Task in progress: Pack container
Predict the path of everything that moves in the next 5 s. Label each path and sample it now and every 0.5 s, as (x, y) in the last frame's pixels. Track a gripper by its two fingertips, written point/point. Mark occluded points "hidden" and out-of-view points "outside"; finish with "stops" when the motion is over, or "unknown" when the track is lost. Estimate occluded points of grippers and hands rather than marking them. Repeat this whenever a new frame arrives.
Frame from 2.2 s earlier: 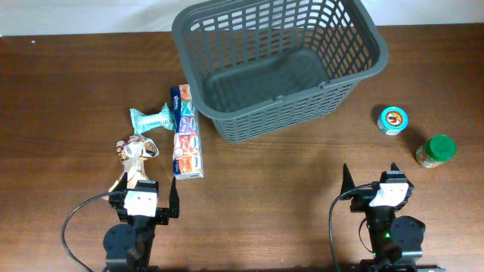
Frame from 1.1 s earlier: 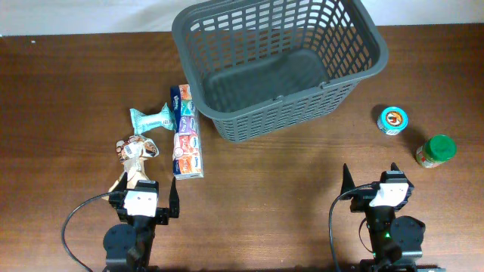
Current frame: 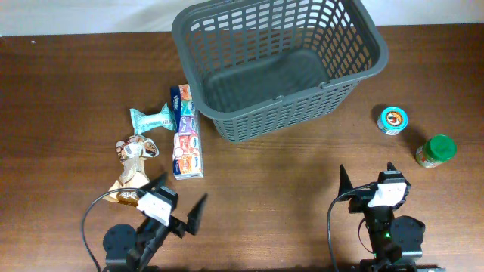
robot's left gripper: (172, 176)/(206, 196) (189, 182)/(218, 212) (158, 172)/(198, 192) (157, 187)/(196, 202) (164, 176)/(204, 199) (204, 174)/(238, 197) (246, 162)/(290, 187) (255, 163)/(295, 187) (264, 162)/(303, 186) (286, 161)/(292, 164) (269, 143)/(269, 143)
robot's right gripper: (344, 167)/(384, 164) (340, 167)/(378, 161) (358, 163)/(404, 157) (366, 116)/(417, 108) (380, 78)/(436, 65) (369, 66)/(421, 54) (357, 50)/(404, 37) (342, 36)/(384, 23) (327, 45)/(362, 35) (342, 43)/(356, 39) (360, 44)/(360, 44)

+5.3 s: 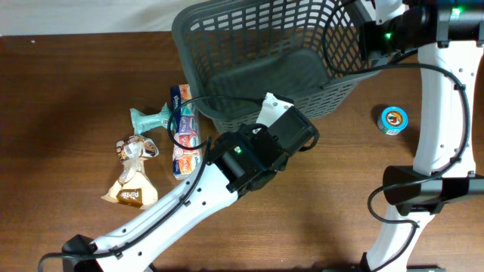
grey plastic basket: (278, 64) (278, 64) (278, 63) (277, 62) (276, 61) (276, 60) (276, 59) (276, 58) (277, 56) stops
robot's left gripper: (265, 136)/(265, 136) (262, 131)/(262, 131) (251, 124)/(251, 124) (240, 118)/(240, 118) (240, 118)/(240, 118) (238, 117)/(238, 117) (229, 113)/(229, 113) (224, 111)/(224, 111) (214, 107)/(214, 107) (212, 106)/(216, 106) (195, 105)/(231, 105)
robot's right gripper: (361, 47)/(361, 47) (359, 52)/(359, 52) (359, 54)/(359, 54) (359, 56)/(359, 56) (353, 58)/(353, 58) (348, 64)/(348, 64) (347, 67)/(347, 67) (341, 71)/(341, 71) (341, 74)/(341, 74) (340, 74)/(341, 74) (323, 75)/(353, 68)

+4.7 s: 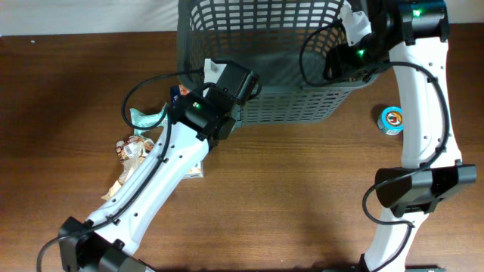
robot's left gripper: (203, 105)/(225, 105) (193, 105)/(234, 105) (181, 102)/(226, 101) (112, 129)/(167, 119) (51, 157)/(101, 127) (47, 158)/(97, 128) stops
robot's right gripper: (327, 76)/(351, 70) (318, 74)/(348, 67) (323, 45)/(366, 32) outside outside (475, 100)/outside (461, 115)/outside (445, 122)/(468, 155) (437, 127)/(459, 159) (438, 126)/(456, 159) (431, 133)/(448, 164)

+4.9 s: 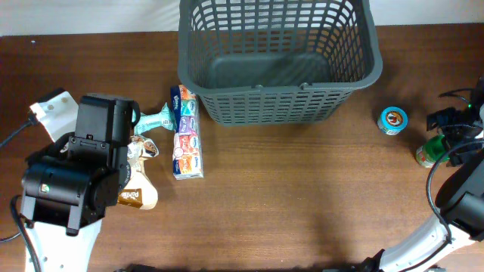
robot's right gripper: (431, 133)/(448, 164) (431, 133)/(448, 165) (429, 134)/(447, 165) (427, 137)/(445, 167) (422, 142)/(440, 172) (422, 139)/(439, 169) (423, 143)/(436, 165) (424, 149)/(434, 165) (459, 116)/(472, 133) outside outside

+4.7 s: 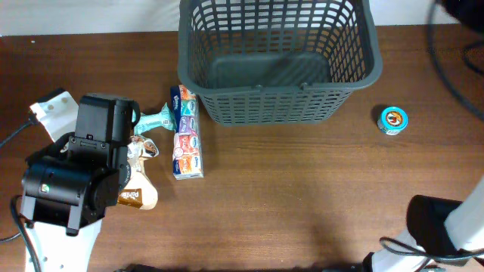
green-lidded jar: hidden (316, 6) (315, 21) (314, 40) (313, 60) (310, 73) (305, 77) (300, 79) (294, 82) stops
robot's right gripper: outside outside (301, 29)/(322, 30) (306, 44)/(327, 45) (304, 61)/(324, 62) (302, 73)/(321, 73) (300, 77)/(319, 78) (300, 80)/(319, 80) (297, 79)/(322, 80) (296, 73)/(325, 74) (318, 25)/(360, 32)

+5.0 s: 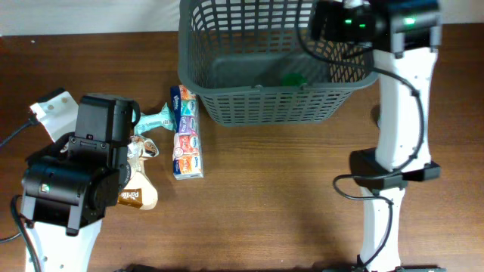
robot's right gripper: (318, 25)/(360, 32) (432, 3)/(470, 31) (432, 44)/(456, 82) (430, 66)/(449, 103) (410, 89)/(428, 119) (406, 87)/(425, 117) (400, 99)/(420, 126) (388, 105)/(410, 130) (381, 103)/(404, 127) stops

